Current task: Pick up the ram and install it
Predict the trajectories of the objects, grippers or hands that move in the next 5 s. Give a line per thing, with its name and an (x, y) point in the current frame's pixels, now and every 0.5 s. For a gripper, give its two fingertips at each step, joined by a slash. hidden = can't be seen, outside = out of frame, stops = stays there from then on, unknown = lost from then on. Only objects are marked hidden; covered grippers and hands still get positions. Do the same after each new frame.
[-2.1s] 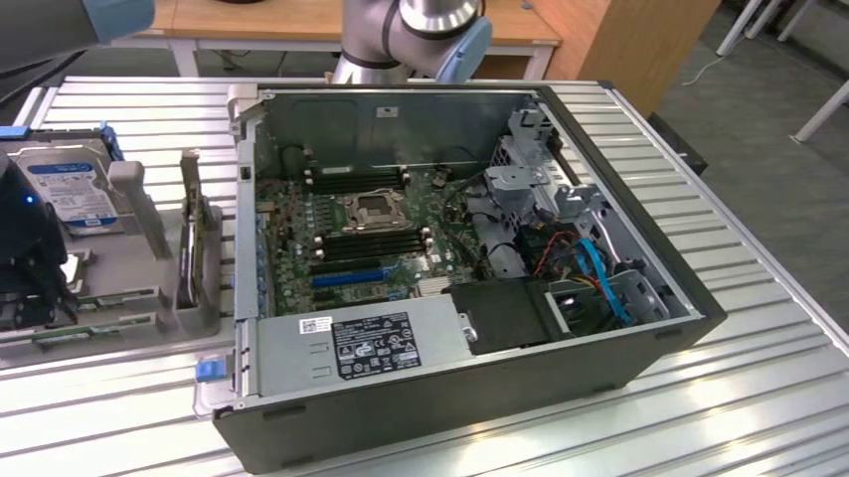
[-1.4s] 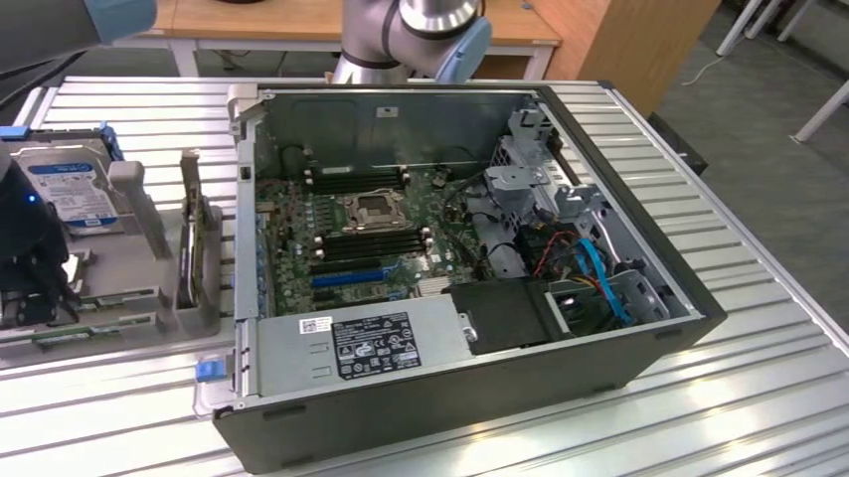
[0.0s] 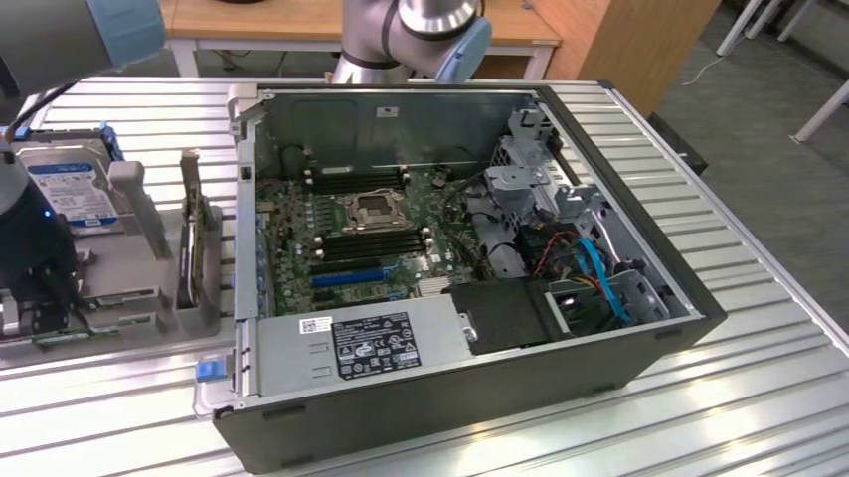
gripper: (78, 313)/(76, 325) (82, 318)/(79, 330) (77, 321)/(75, 332) (59, 323)/(55, 335) stops

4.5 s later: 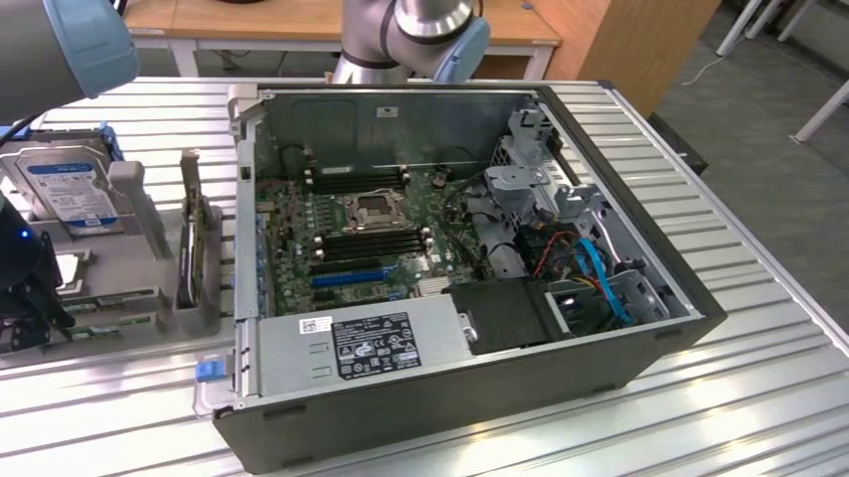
green RAM stick: (73, 331) (73, 331) (73, 331) (73, 331) (68, 324) (62, 313) (53, 303) (44, 290) (34, 275) (25, 255) (19, 229)
gripper: (63, 326)/(60, 338) (63, 326)/(60, 338) (62, 331)/(61, 333) (62, 331)/(61, 333) (57, 326)/(56, 328) (46, 314)/(46, 316) (35, 302)/(34, 304) (22, 289)/(21, 291) (9, 275)/(8, 277) outside outside

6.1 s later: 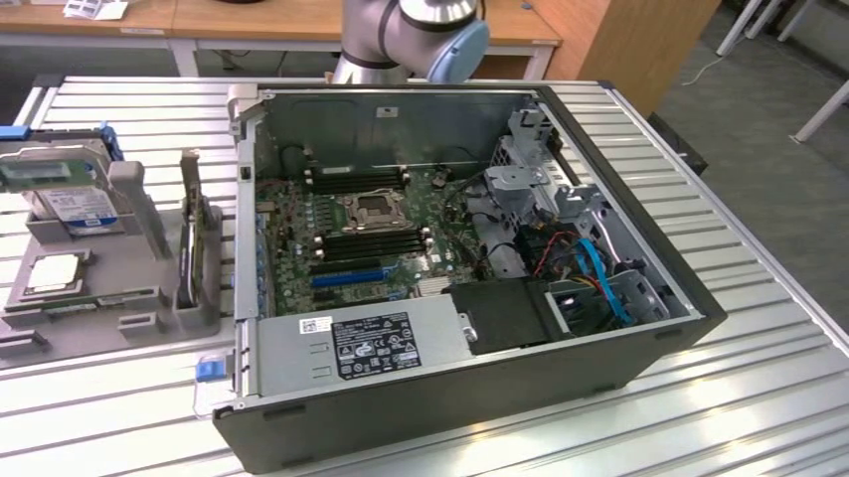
green RAM stick: (4, 174) (21, 163) (51, 161) (82, 159) (121, 157) (154, 156) (182, 155) (210, 153) (237, 151) (263, 149) (290, 147)
gripper: outside outside (28, 157)/(27, 159) (61, 155)/(61, 157) (107, 154)/(106, 155) (139, 152)/(139, 154) (170, 151)/(169, 153) (199, 150)/(199, 152) (227, 148)/(227, 150) (249, 145)/(249, 146) (274, 143)/(275, 144)

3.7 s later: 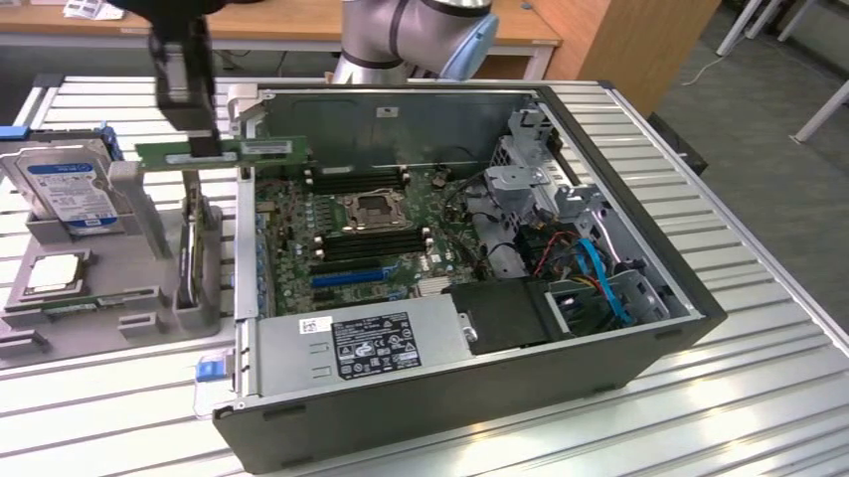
green RAM stick: (222, 152) (248, 150) (274, 148) (300, 146) (326, 144) (349, 142) (372, 140) (388, 137) (389, 130) (387, 122) (385, 116)
gripper: (211, 150)/(211, 151) (236, 147)/(236, 148) (258, 143)/(259, 145) (285, 142)/(285, 144) (311, 142)/(311, 143) (336, 141)/(336, 142) (360, 140)/(360, 141) (377, 137)/(378, 139) (377, 128)/(378, 129) (375, 118)/(376, 120) (375, 111)/(375, 113)

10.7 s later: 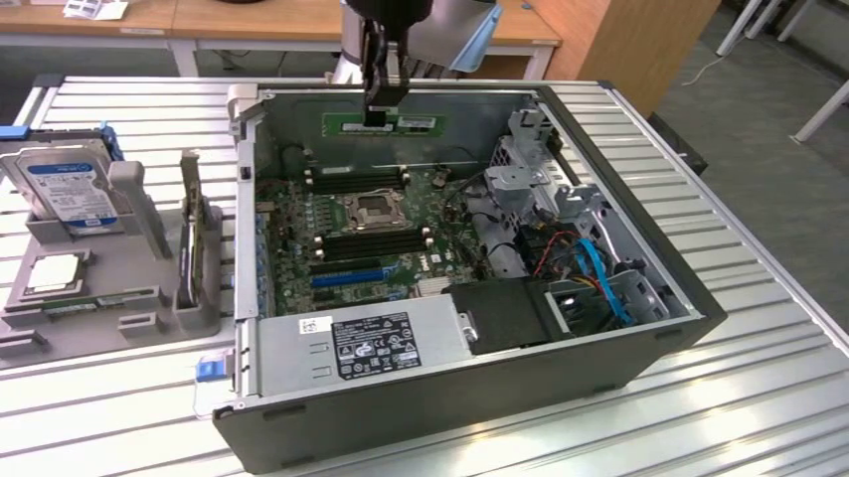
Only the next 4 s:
green RAM stick: (382, 125) (382, 131) (381, 138) (380, 144) (379, 151) (378, 158) (378, 162) stops
gripper: (373, 121)/(373, 122) (372, 128)/(373, 129) (372, 135)/(372, 136) (371, 141)/(371, 143) (371, 148)/(371, 149) (370, 154)/(370, 155) (370, 161)/(370, 163) stops

